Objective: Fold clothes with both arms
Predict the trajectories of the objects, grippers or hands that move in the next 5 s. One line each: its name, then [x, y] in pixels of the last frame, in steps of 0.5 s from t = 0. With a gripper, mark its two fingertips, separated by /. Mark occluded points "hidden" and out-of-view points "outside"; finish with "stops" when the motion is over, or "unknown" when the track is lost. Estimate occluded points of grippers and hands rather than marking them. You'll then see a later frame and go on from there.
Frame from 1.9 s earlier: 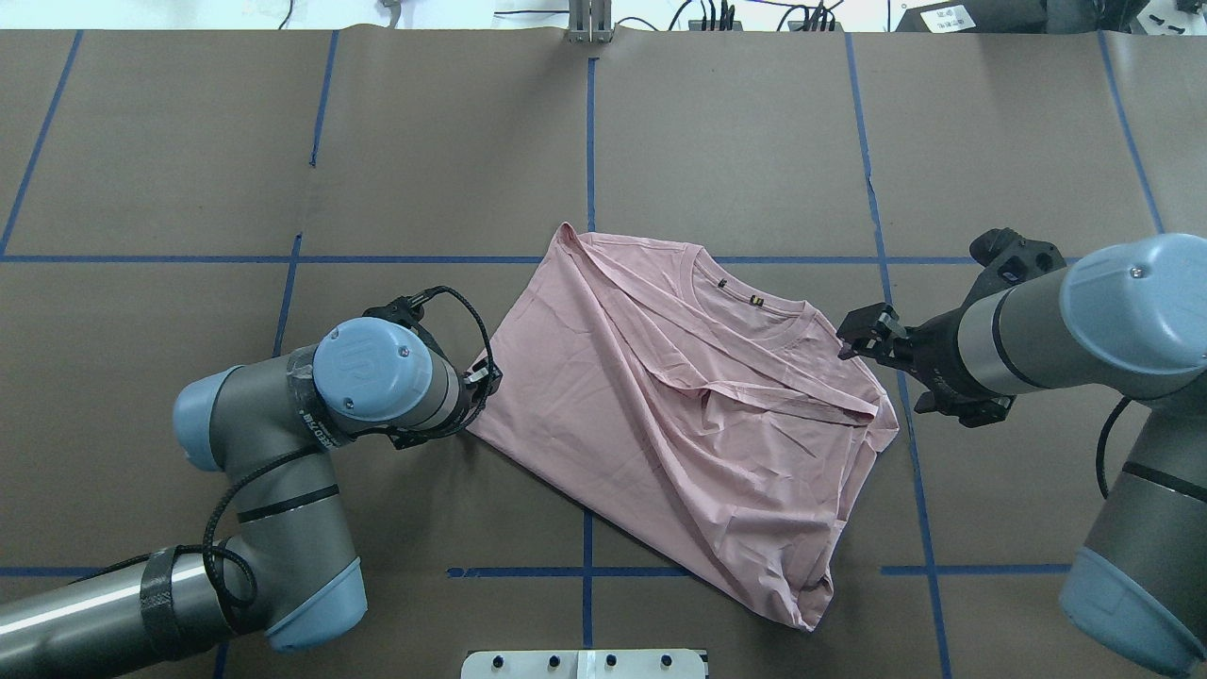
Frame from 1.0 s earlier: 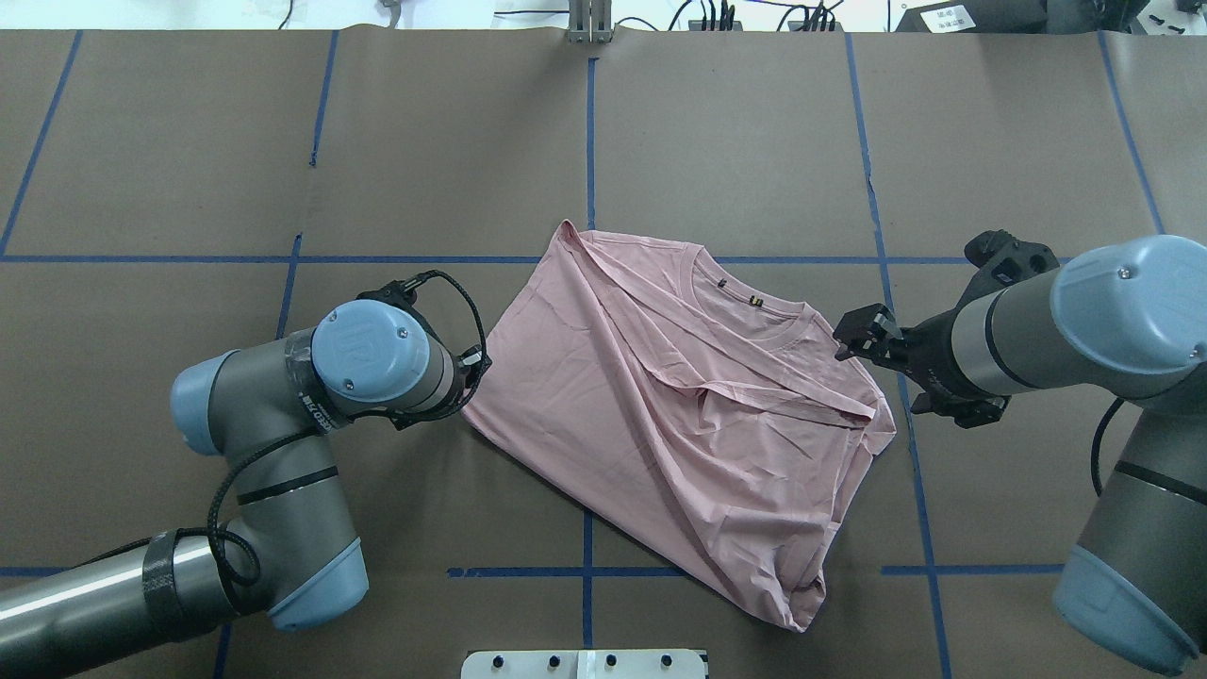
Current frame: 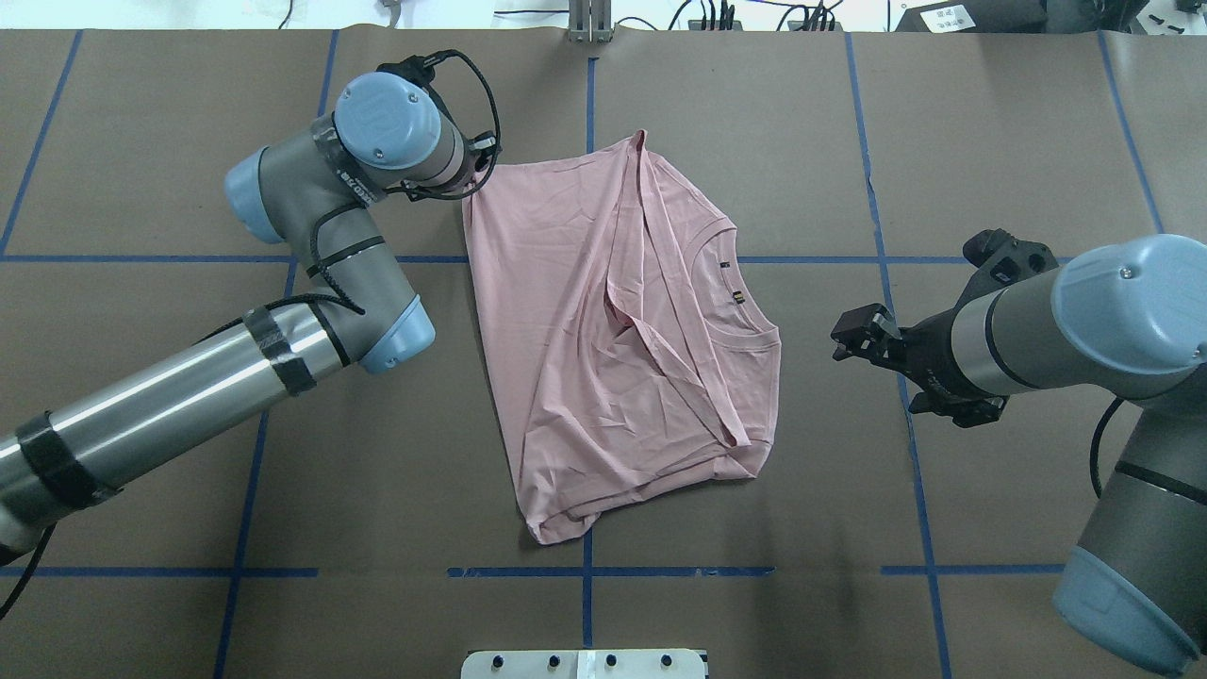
pink shirt: [609, 332] [597, 304] stops
robot's left gripper: [468, 183]/[470, 182] [477, 136]/[479, 135] [459, 150]/[479, 139] [454, 158]/[477, 145] [455, 161]/[478, 147] [457, 162]/[480, 148] [459, 161]/[482, 147] [462, 158]/[485, 144] [465, 157]/[488, 142] [465, 157]/[488, 142] [467, 173]/[490, 156]
robot's right gripper: [841, 354]/[910, 402] [806, 358]/[874, 404] [707, 388]/[771, 431] [679, 408]/[736, 452] [687, 410]/[732, 449] [691, 400]/[730, 435] [690, 402]/[728, 436] [692, 410]/[727, 441] [693, 419]/[724, 447] [703, 435]/[704, 436] [702, 438]/[703, 438]

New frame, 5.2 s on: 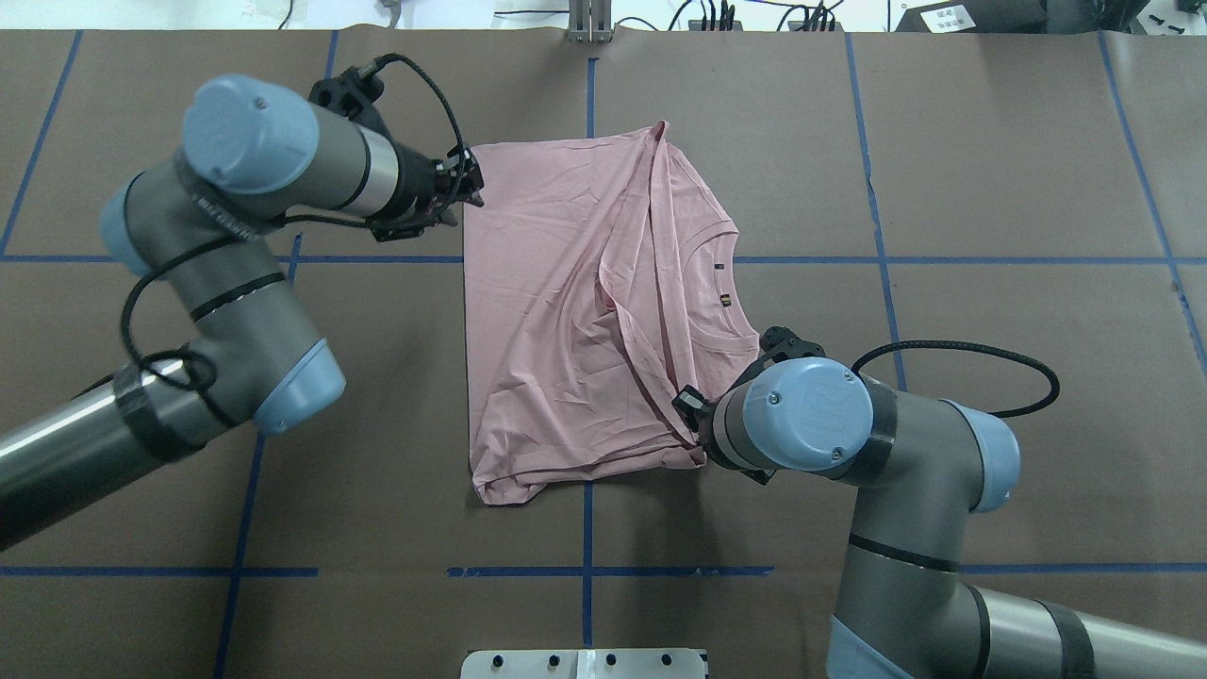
pink shirt: [600, 311] [603, 317] [607, 323] [607, 324] [607, 324] [611, 330] [622, 337] [630, 328] [631, 316] stops
robot's left gripper: [458, 213]/[482, 195] [442, 400]/[472, 375] [463, 513]/[495, 488] [475, 517]/[506, 493] [492, 496]/[504, 487] [502, 485]/[504, 485] [495, 474]/[497, 473] [488, 335]/[490, 334] [494, 270]/[495, 270] [468, 191]/[480, 185] [406, 175]/[464, 151]
robot's right gripper: [706, 439]/[708, 440] [718, 445]/[719, 446] [718, 445]/[719, 446] [718, 445]/[718, 446] [718, 445]/[719, 446] [720, 456]/[721, 457] [759, 470]/[760, 471] [737, 317]/[738, 318] [715, 255]/[717, 256] [706, 188]/[720, 199] [748, 126]/[797, 160]

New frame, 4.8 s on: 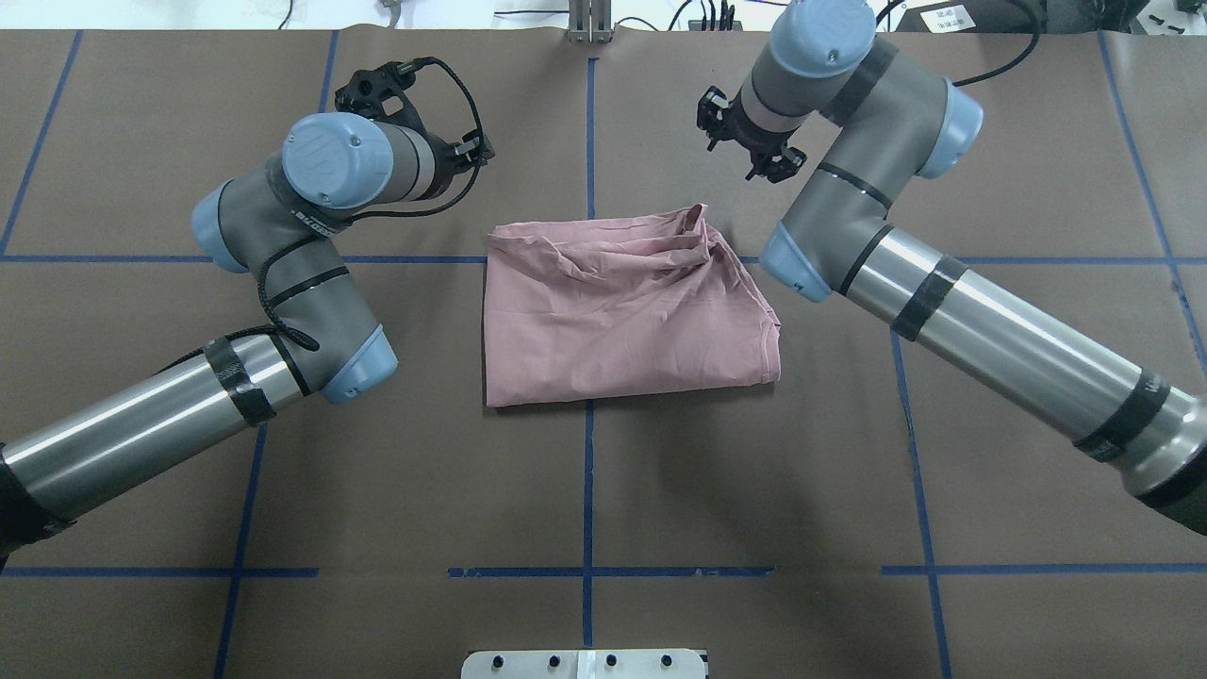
robot's left gripper: [445, 180]/[480, 162] [327, 165]/[389, 151] [99, 135]/[163, 146] outside outside outside outside outside outside stops
robot's right gripper: [718, 150]/[749, 173] [818, 110]/[877, 142] [1031, 88]/[1100, 99] outside outside outside outside outside outside outside outside

